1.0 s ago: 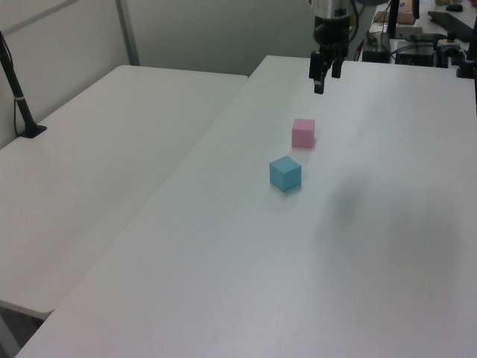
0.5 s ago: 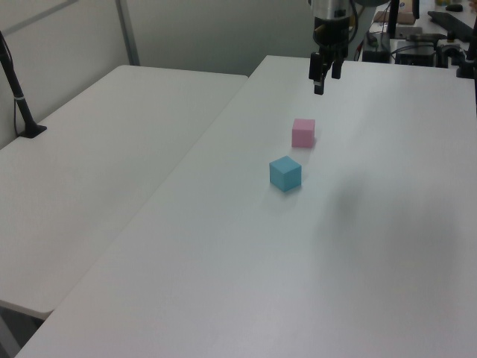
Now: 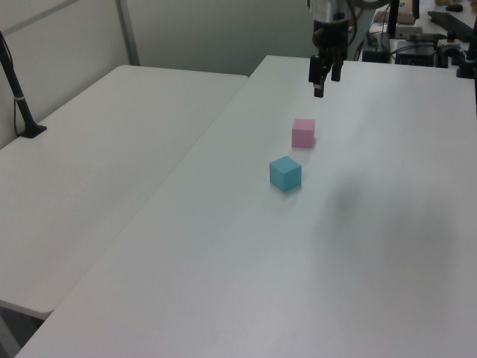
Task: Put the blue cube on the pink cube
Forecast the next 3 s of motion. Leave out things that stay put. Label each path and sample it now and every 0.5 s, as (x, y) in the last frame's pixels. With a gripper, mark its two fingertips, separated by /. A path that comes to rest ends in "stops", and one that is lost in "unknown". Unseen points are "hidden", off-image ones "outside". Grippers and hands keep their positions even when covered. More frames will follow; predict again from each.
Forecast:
blue cube: (285, 174) (285, 174) (285, 174) (284, 168) (290, 125) (301, 118) (305, 117)
gripper: (335, 82)/(320, 96) (311, 130)/(289, 144) (302, 164)/(276, 176) (290, 165)/(276, 174) (293, 120)/(283, 130) (306, 110)/(300, 120) (309, 105)/(299, 119)

